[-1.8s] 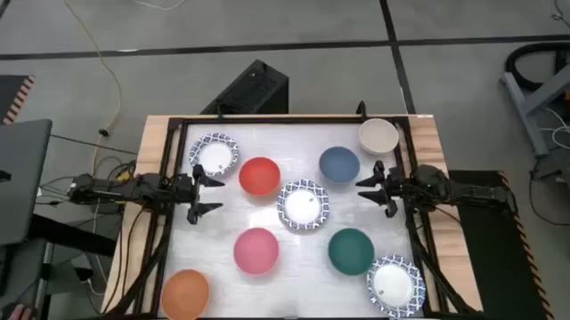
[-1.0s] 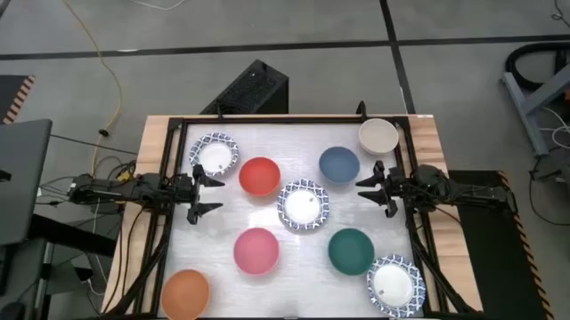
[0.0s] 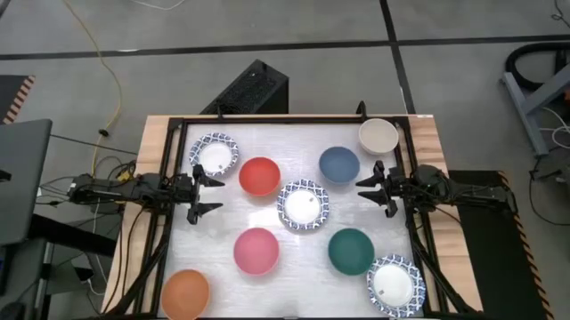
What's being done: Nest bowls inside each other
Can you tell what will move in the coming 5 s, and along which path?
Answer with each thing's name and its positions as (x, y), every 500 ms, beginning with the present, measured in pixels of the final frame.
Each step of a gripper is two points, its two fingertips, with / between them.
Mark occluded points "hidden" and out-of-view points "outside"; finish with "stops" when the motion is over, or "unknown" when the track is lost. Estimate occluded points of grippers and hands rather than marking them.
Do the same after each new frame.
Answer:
robot's left gripper: (224, 186)/(222, 204) (223, 181)/(223, 200) (218, 174)/(218, 195) (215, 173)/(213, 193) (208, 188)/(197, 208) (204, 168)/(197, 186) (213, 182)/(204, 203) (210, 159)/(210, 178) (206, 158)/(209, 177) stops
robot's right gripper: (357, 195)/(354, 185) (357, 195)/(354, 185) (357, 192)/(355, 182) (371, 181)/(368, 170) (374, 170)/(372, 161) (358, 161)/(357, 150) (319, 166)/(320, 155) (308, 174)/(310, 164) (298, 178)/(300, 169) (295, 187)/(296, 179) (296, 188)/(297, 184)

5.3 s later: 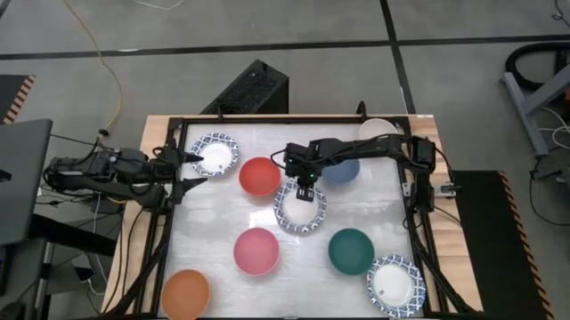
blue patterned paper plate: (300, 205) (272, 181) (244, 157) (216, 133) (215, 142) (216, 150) stops
robot's left gripper: (204, 159)/(207, 178) (197, 154)/(204, 171) (190, 149)/(200, 165) (187, 146)/(197, 162) (186, 147)/(197, 163) (186, 147)/(197, 163) (188, 151)/(198, 167) (187, 155)/(195, 171) stops
robot's right gripper: (298, 188)/(298, 187) (299, 177)/(299, 176) (252, 123)/(252, 123) (232, 122)/(233, 122) (227, 132)/(227, 132) (227, 137)/(229, 135) (222, 134)/(227, 129) (280, 158)/(284, 152) (334, 198)/(340, 189) (390, 245)/(397, 237) (393, 272)/(399, 264)

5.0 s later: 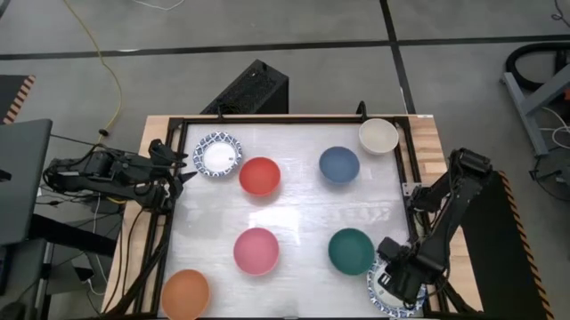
blue patterned paper plate: (395, 286) (395, 286) (395, 286) (394, 287) (393, 289) (384, 291) (359, 277) (303, 220) (254, 159) (232, 152) (216, 146)
robot's right gripper: (393, 272)/(399, 264) (387, 262)/(390, 253) (390, 261)/(392, 251) (388, 266)/(390, 257) (393, 268)/(393, 268) (383, 275)/(383, 275) (366, 262)/(366, 262) (320, 198)/(320, 197) (265, 146)/(265, 145) (232, 135)/(232, 135) (234, 133)/(235, 133)

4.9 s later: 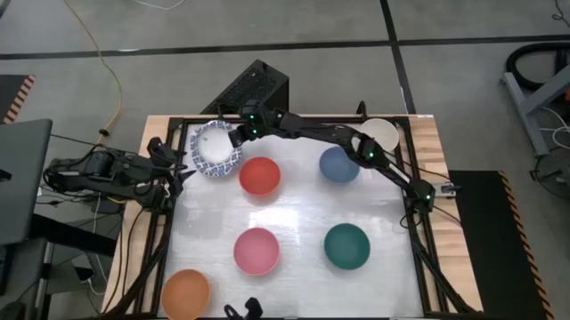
robot's left gripper: (188, 154)/(196, 171) (188, 154)/(196, 171) (188, 155)/(196, 172) (188, 155)/(196, 172) (188, 155)/(196, 171) (188, 155)/(196, 171) (186, 150)/(195, 166) (186, 152)/(195, 168) (190, 157)/(197, 175) (203, 163)/(204, 183) (204, 163)/(204, 183)
robot's right gripper: (232, 134)/(232, 134) (234, 138)/(239, 135) (235, 136)/(242, 131) (239, 127)/(242, 125) (239, 131)/(239, 131) (238, 141)/(238, 141) (230, 140)/(230, 140) (233, 145)/(233, 144) (266, 153)/(266, 152) (322, 165)/(322, 164) (348, 172)/(348, 171)

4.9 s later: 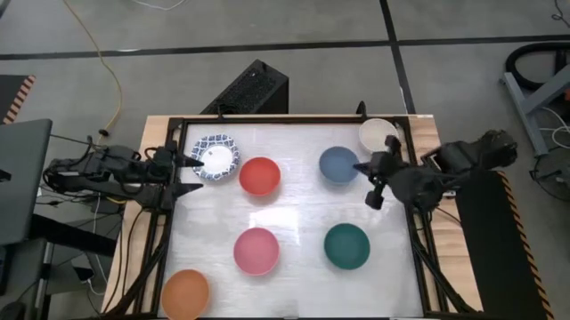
cream bowl: (379, 137) (379, 137) (379, 137) (379, 137) (379, 137) (379, 137) (384, 135) (358, 114) (308, 111) (259, 129) (218, 144)
robot's left gripper: (204, 165)/(203, 184) (204, 161)/(207, 180) (207, 164)/(209, 183) (210, 163)/(213, 182) (208, 161)/(212, 179) (208, 162)/(212, 179) (208, 161)/(212, 178) (204, 157)/(207, 176) (200, 159)/(202, 178) (196, 159)/(199, 177) (193, 158)/(197, 176)
robot's right gripper: (352, 168)/(353, 167) (351, 169)/(352, 167) (353, 172)/(356, 166) (364, 158)/(370, 152) (365, 157)/(375, 148) (367, 151)/(377, 143) (372, 151)/(374, 149) (349, 125)/(349, 125) (265, 134)/(266, 134) (216, 155)/(217, 154) (215, 166)/(216, 162)

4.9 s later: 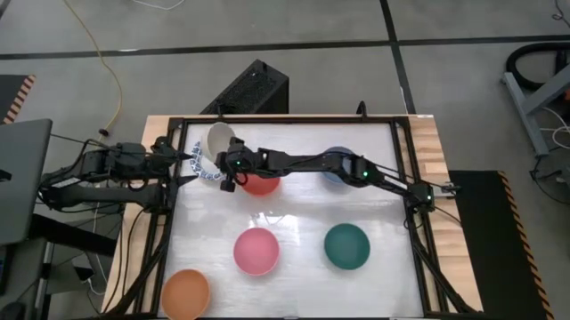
cream bowl: (219, 143) (213, 149) stops
robot's left gripper: (193, 158)/(197, 176) (192, 158)/(197, 175) (192, 168)/(193, 186) (183, 168)/(179, 184) (197, 167)/(192, 184) (213, 179)/(209, 195) (217, 189)/(210, 205) (214, 190)/(206, 208) (215, 191)/(207, 209) stops
robot's right gripper: (214, 164)/(215, 162) (214, 171)/(216, 159) (248, 186)/(247, 173) (256, 212)/(254, 200) (258, 204)/(257, 192) (265, 198)/(264, 187) (260, 192)/(259, 182) (259, 195)/(258, 185) (252, 194)/(251, 184) (254, 191)/(253, 180) (253, 190)/(253, 179)

